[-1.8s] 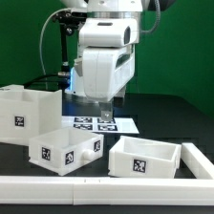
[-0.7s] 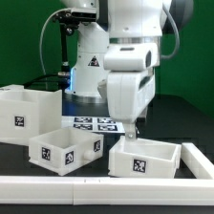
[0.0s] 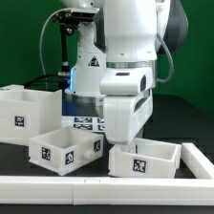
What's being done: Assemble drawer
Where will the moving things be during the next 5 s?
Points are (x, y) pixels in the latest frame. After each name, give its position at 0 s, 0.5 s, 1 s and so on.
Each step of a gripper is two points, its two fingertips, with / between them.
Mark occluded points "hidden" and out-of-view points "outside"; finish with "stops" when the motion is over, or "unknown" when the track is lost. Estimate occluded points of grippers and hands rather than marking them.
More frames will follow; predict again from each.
small white drawer tray: (144, 158) (136, 134) (135, 119) (145, 119) (151, 120) (150, 123) (149, 127) stops
gripper: (132, 154)/(135, 149) (126, 136)/(126, 135) (119, 117)/(120, 117) (141, 111)/(142, 110) (143, 113)/(143, 113) (137, 123)/(137, 122) (136, 114)/(138, 105) (131, 102)/(136, 93) (105, 105)/(117, 97) (88, 118)/(102, 108) (74, 146)/(93, 134)

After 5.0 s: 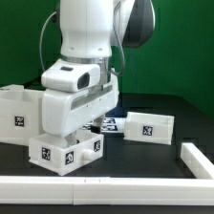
white drawer tray with round knob: (66, 150) (66, 150) (56, 154) (47, 157) (40, 158) stops
gripper: (74, 146)/(93, 134) (81, 144)/(87, 140) (78, 147)/(79, 146) (72, 152)/(73, 151) (65, 156)/(67, 156) (62, 158)/(75, 156) (47, 137)/(84, 135) (42, 105)/(81, 103) (26, 90)/(62, 88) (15, 74)/(45, 72) (11, 101)/(28, 92)

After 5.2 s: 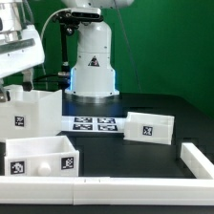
large white drawer housing: (27, 115) (27, 115) (27, 115) (27, 115) (27, 115) (28, 113) (28, 112) (36, 97) (61, 92) (86, 88) (106, 87)
gripper: (7, 100)/(26, 91) outside/(14, 94) outside/(17, 100) outside/(18, 108) outside/(13, 110) (4, 116)/(7, 114) (5, 115)/(6, 114) (10, 87)/(12, 86) (32, 75)/(33, 76) (53, 76)/(54, 76) (91, 72)/(93, 72)

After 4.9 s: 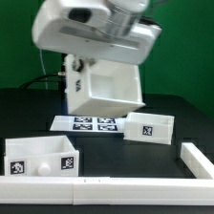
large white drawer housing: (103, 86) (120, 91) (139, 106) (146, 114) (138, 122) (134, 125) (135, 127) (136, 131) stops
gripper: (78, 70)/(79, 70) (98, 77)/(100, 77) (110, 84)/(112, 85) (118, 96)/(119, 96) (105, 109)/(107, 110) (104, 111)/(105, 111) (88, 112)/(122, 119) (92, 112)/(133, 118) (101, 97)/(144, 101) (108, 81)/(152, 82) (92, 98)/(131, 99)

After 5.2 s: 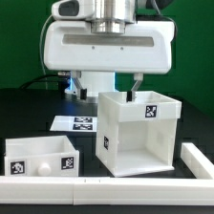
large white drawer housing: (137, 132) (138, 133) (145, 136) (157, 137) (165, 141) (172, 141) (171, 141) (171, 141) (172, 142) (177, 144) (178, 144)
gripper: (86, 98)/(126, 99) (93, 108)/(125, 109) (111, 109)/(113, 109) (131, 106)/(132, 106) (154, 110)/(154, 110) (163, 110)/(163, 111) (163, 107)/(167, 114) (166, 107)/(176, 115) (168, 108)/(175, 113) (172, 112)/(172, 112) (172, 112)/(173, 112)

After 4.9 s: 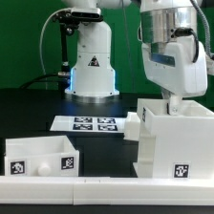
gripper: (172, 112)/(173, 112) (171, 107)/(174, 108) (151, 85)/(174, 86) (123, 85)/(160, 83) (96, 85)/(137, 80) (80, 94)/(121, 91) (82, 96)/(113, 95) (85, 110)/(93, 115) (92, 110)/(90, 117) (107, 125)/(82, 134) (94, 129)/(57, 139)

